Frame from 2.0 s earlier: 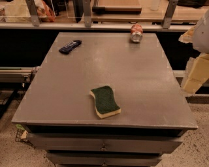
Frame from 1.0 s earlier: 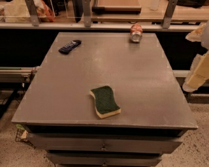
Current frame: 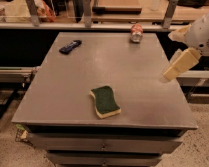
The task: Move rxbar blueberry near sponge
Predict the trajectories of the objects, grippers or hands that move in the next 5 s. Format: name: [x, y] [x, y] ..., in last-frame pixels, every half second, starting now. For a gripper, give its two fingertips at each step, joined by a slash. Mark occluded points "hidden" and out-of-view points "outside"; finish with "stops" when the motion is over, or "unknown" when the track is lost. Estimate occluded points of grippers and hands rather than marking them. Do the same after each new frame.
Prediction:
robot gripper with yellow fingers: [162, 80]/[169, 36] [144, 75]/[156, 33] [112, 64]/[131, 27] [84, 59]/[106, 26] [64, 58]/[86, 29] [61, 58]/[83, 29] [56, 57]/[78, 30] [50, 56]/[71, 31] [47, 55]/[67, 33] [52, 58]/[69, 35] [56, 57]/[72, 36]

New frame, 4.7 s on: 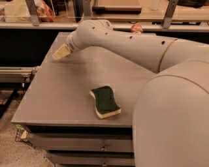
dark blue rxbar blueberry bar: hidden [70, 47] [70, 47] [70, 47] [70, 46] [70, 46] [75, 37] [82, 27] [88, 26] [97, 27] [112, 33]
robot gripper with yellow fingers: [54, 58]/[71, 35] [57, 56]/[72, 36] [59, 54]/[71, 38] [62, 52]/[69, 42] [64, 50]/[68, 45] [64, 50]/[68, 45] [70, 42]/[73, 37] [77, 33]/[80, 28] [83, 32]/[87, 27] [93, 33]/[96, 28] [108, 39]/[112, 34]

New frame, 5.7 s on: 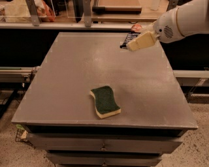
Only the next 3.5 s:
dark blue rxbar blueberry bar: [130, 41] [129, 43] [134, 55] [141, 73] [141, 89] [132, 96] [128, 99] [125, 99]
robot gripper with yellow fingers: [129, 48]/[132, 41] [127, 50]/[132, 44] [134, 63]/[136, 53] [142, 80]/[143, 67] [143, 98]/[143, 82] [136, 104]/[135, 88] [135, 106]/[133, 83] [137, 105]/[134, 71]

